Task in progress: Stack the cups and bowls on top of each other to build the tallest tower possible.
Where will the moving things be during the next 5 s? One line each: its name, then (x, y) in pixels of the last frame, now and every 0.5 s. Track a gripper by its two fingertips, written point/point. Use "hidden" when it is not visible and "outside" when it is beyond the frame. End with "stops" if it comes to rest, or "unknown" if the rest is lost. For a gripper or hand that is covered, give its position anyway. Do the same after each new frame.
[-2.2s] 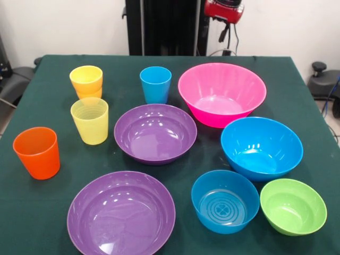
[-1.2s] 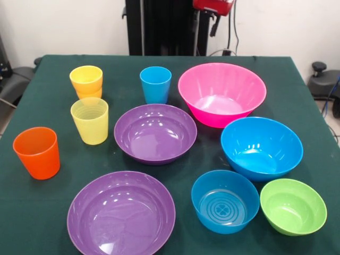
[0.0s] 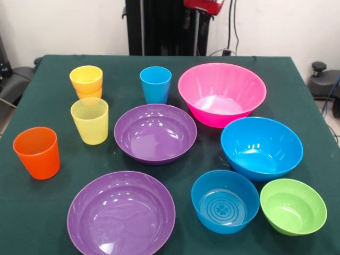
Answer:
gripper: (203, 33)/(189, 29) (200, 35)/(187, 31) (197, 36)/(184, 31) (193, 42)/(181, 37) (190, 49)/(177, 44) (182, 53)/(169, 48) (172, 60)/(158, 56) (174, 66)/(158, 63) (173, 70)/(157, 67) (161, 74)/(144, 71) (148, 76)/(133, 72)

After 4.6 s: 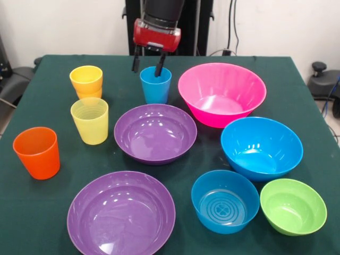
blue plastic cup: (156, 86) (154, 81) (151, 76) (150, 78) (150, 81) (149, 82) (150, 82) (150, 82) (158, 74) (164, 62) (164, 43)
gripper: (159, 75)/(142, 72) (148, 76)/(133, 72) (147, 73)/(133, 69) (147, 74)/(133, 71) (150, 75)/(135, 72) (152, 76)/(137, 72) (144, 75)/(144, 75) (145, 75)/(145, 75) (150, 72)/(150, 72) (157, 55)/(157, 55) (158, 36)/(158, 36)

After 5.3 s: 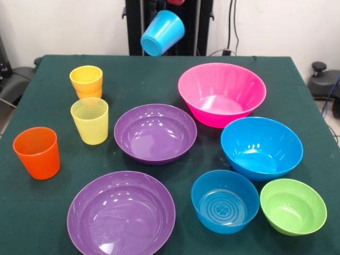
blue plastic cup: (163, 33) (177, 22) (197, 21) (213, 22) (221, 25) (219, 41) (219, 100) (218, 94) stops
gripper: (157, 29)/(157, 29) (168, 16)/(168, 16) (188, 15)/(188, 15) (201, 16)/(201, 16) (211, 20)/(211, 20) (210, 21)/(207, 20) (216, 22)/(200, 18) (213, 24)/(196, 20) (205, 43)/(189, 39) (213, 43)/(199, 39) (220, 40)/(207, 36)

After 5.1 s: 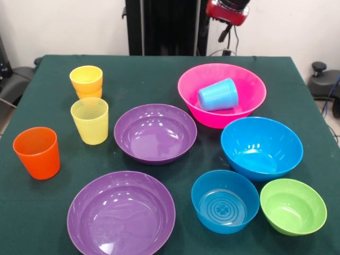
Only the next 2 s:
gripper: (219, 41)/(206, 37) (217, 48)/(204, 43) (210, 47)/(195, 41) (187, 35)/(172, 28) (168, 40)/(153, 32)

